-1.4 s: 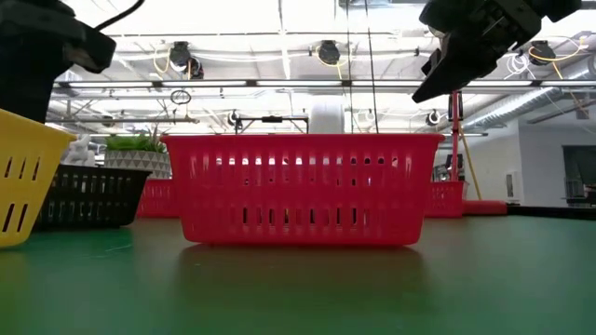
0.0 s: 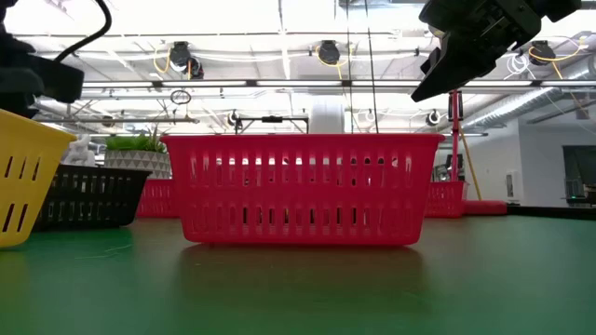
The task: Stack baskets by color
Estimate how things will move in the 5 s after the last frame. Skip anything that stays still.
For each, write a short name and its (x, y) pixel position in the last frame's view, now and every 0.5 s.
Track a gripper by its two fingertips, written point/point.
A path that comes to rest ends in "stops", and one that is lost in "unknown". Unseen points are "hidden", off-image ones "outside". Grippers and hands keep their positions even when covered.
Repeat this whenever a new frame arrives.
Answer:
black plastic basket: (84, 196) (96, 176) (108, 156) (131, 125) (170, 78) (209, 30) (244, 25) (276, 48) (299, 88) (303, 120) (301, 135)
robot's left gripper: (9, 189)/(14, 189) (17, 190)/(17, 190) (42, 166)/(42, 166) (103, 100)/(103, 99) (164, 37)/(164, 37) (204, 18)/(204, 17) (233, 21)/(233, 20) (261, 46)/(261, 45) (285, 82)/(285, 82) (290, 110)/(290, 110) (289, 129)/(289, 128)
robot's right gripper: (414, 94)/(414, 94) (414, 94)/(414, 94) (414, 94)/(414, 94) (414, 93)/(414, 93) (413, 93)/(413, 93) (413, 93)/(413, 93) (413, 92)/(413, 92) (417, 96)/(417, 96) (431, 86)/(431, 86) stops

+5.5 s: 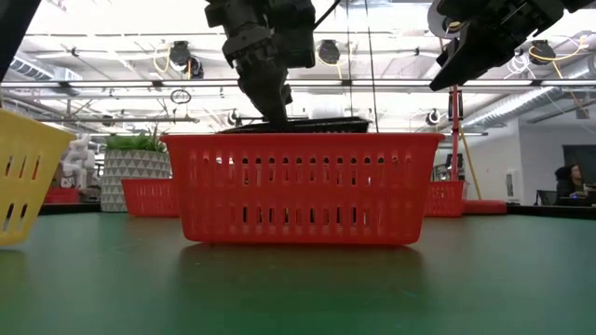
robot's left gripper: (285, 132)/(284, 131) (286, 143)/(285, 142) (295, 143)/(294, 141) (290, 137)/(287, 131) (260, 63)/(257, 55) (240, 73)/(237, 65) (235, 79)/(233, 73) (237, 77)/(235, 70) (238, 76)/(236, 70) (241, 72)/(239, 66) (243, 71)/(241, 65)
robot's right gripper: (432, 82)/(432, 82) (432, 82)/(432, 83) (432, 82)/(432, 82) (432, 83)/(432, 83) (431, 81)/(431, 82) (395, 107)/(395, 107) (379, 147)/(379, 148) (372, 158)/(372, 158) (367, 162)/(367, 162) (366, 147)/(366, 147) (418, 108)/(418, 108)

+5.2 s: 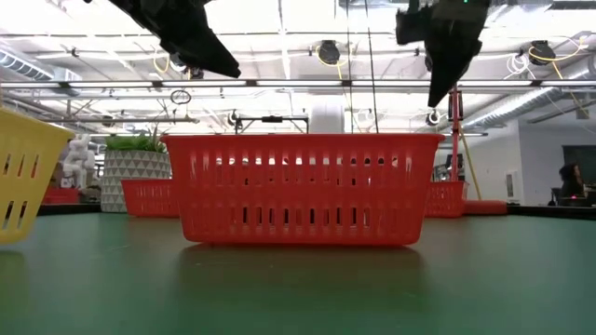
red plastic basket: (418, 199) (418, 199) (418, 199) (418, 199) (418, 199) (418, 199) (418, 199) (421, 199) (430, 192) (429, 144) (419, 72)
robot's right gripper: (430, 103)/(430, 103) (441, 128)/(441, 128) (450, 157)/(450, 157) (451, 172)/(454, 170) (446, 181)/(450, 178) (446, 181)/(450, 179) (445, 183)/(447, 182) (453, 189)/(453, 189) (459, 180)/(459, 180) (468, 137)/(468, 137) (455, 67)/(455, 67)

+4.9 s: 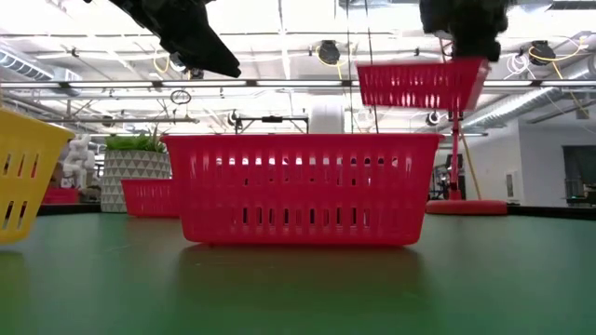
red plastic basket: (422, 86) (410, 17) hidden hidden (321, 5) (314, 39) (315, 70) (324, 84) (316, 78) (324, 123) (330, 145)
red plastic basket: (302, 189) (302, 189) (302, 189) (302, 189) (302, 189) (302, 189) (302, 189) (302, 189) (302, 189) (312, 189) (326, 189)
robot's left gripper: (240, 74)/(239, 66) (235, 67)/(234, 55) (221, 47)/(219, 32) (223, 51)/(222, 37) stops
robot's right gripper: (456, 82)/(456, 82) (450, 18)/(450, 18) outside outside (359, 4)/(359, 6) (354, 78)/(354, 79) (358, 96)/(358, 97) (372, 115)/(372, 116) (359, 112)/(359, 114) (364, 127)/(363, 130) (358, 123)/(356, 127)

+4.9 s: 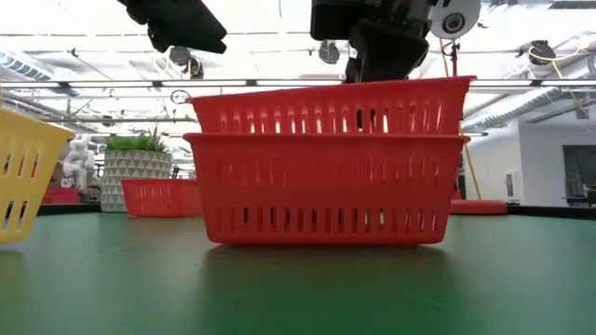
red plastic basket: (332, 138) (326, 175) stops
robot's left gripper: (227, 50)/(227, 37) (226, 50)/(227, 37) (227, 50)/(227, 37) (227, 50)/(227, 37) (215, 75)/(215, 66) (216, 136)/(214, 136) (218, 180)/(217, 181) (228, 175)/(228, 175) (121, 121)/(118, 117) outside outside
robot's right gripper: (363, 126)/(361, 129) (347, 119)/(344, 129) (366, 65)/(361, 79) (466, 18)/(455, 34) (454, 99)/(441, 110) (426, 100)/(414, 104) (422, 67)/(410, 74) (423, 64)/(411, 71) (433, 66)/(419, 72) (434, 64)/(419, 71) (442, 62)/(425, 70)

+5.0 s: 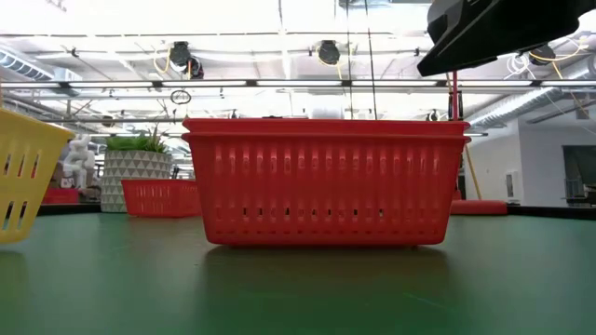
yellow plastic basket: (14, 177) (14, 177) (14, 177) (26, 173) (48, 67) (79, 9) (132, 2) (206, 19) (279, 36) (311, 57) (317, 82)
robot's left gripper: outside outside outside outside outside outside (120, 1)/outside (217, 15)/(217, 14) (268, 19)/(268, 19) (282, 69)/(281, 69) (284, 77)/(283, 77)
robot's right gripper: (442, 62)/(425, 70) (442, 62)/(425, 70) (442, 62)/(425, 70) (442, 62)/(425, 70) (441, 61)/(424, 69) (431, 53)/(415, 59) (423, 44)/(408, 51) (411, 49)/(399, 53) (414, 54)/(401, 54) (436, 43)/(423, 47) (441, 41)/(428, 45)

